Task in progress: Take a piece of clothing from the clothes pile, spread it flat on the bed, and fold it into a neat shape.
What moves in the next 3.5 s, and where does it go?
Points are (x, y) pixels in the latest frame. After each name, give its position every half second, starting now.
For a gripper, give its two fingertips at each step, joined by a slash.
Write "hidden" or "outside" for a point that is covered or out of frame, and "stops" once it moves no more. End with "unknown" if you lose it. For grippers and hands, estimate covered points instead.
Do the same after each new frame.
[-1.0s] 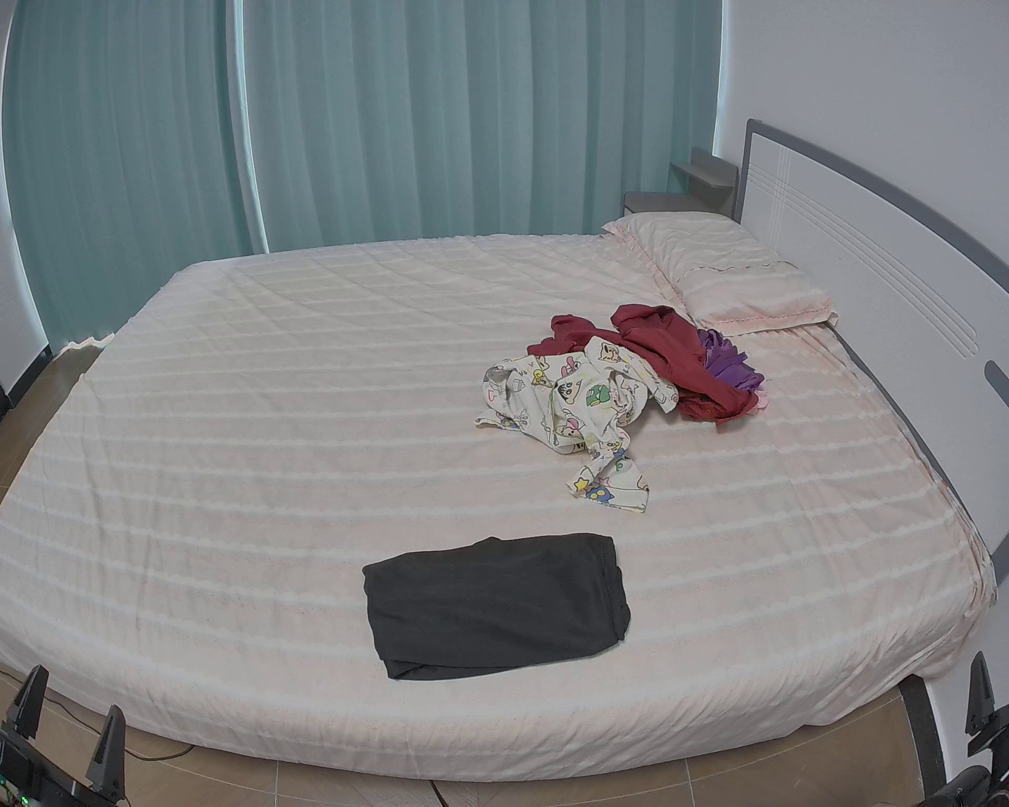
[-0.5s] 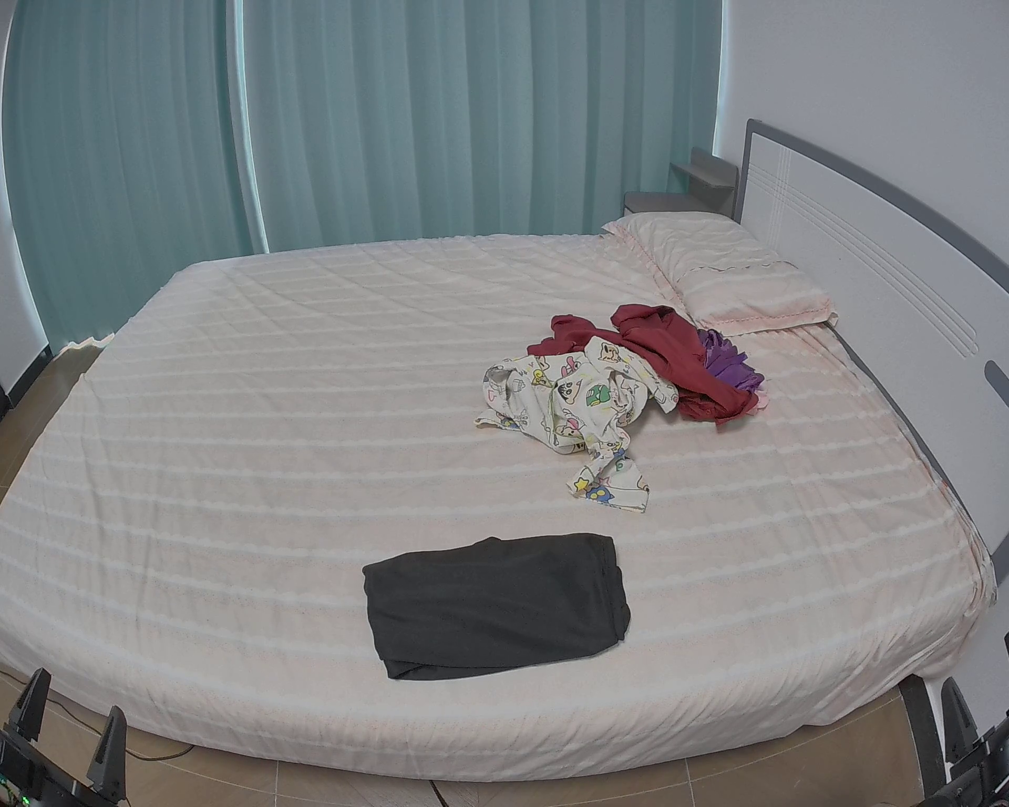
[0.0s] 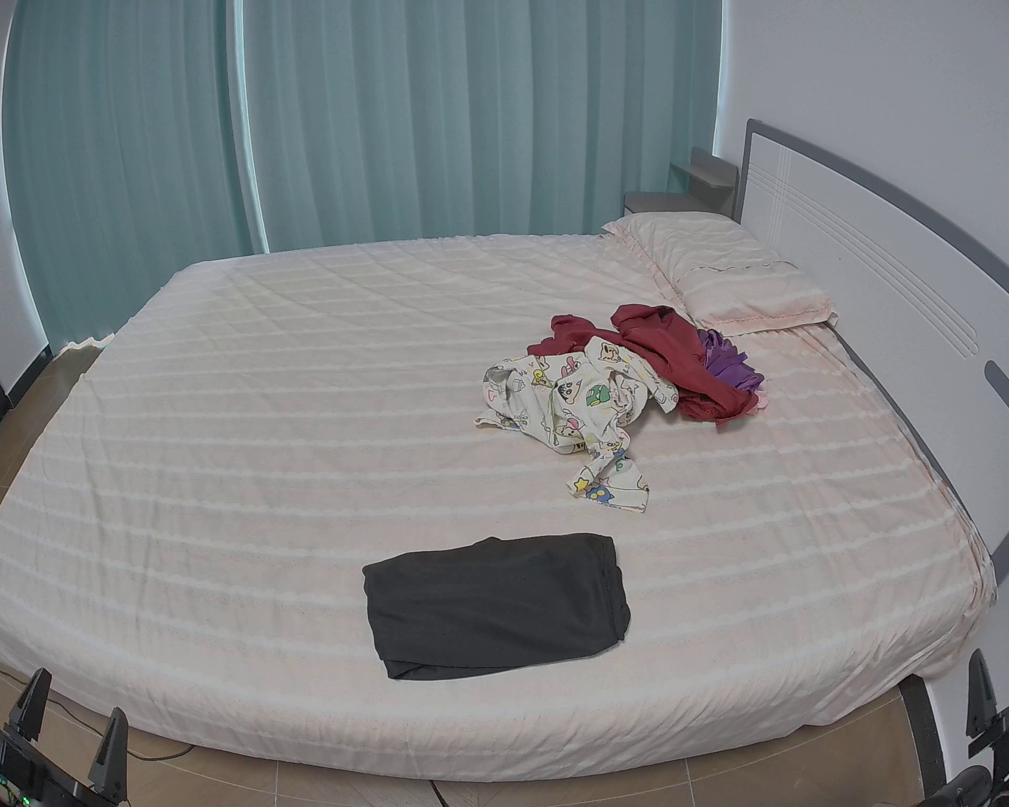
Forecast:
robot's right gripper: (977, 650)/outside (964, 663)/outside (951, 678)/(1004, 633) (954, 673)/outside (951, 677)/(1007, 632) (959, 670)/(1002, 637) (957, 672)/(1005, 634) (958, 669)/outside

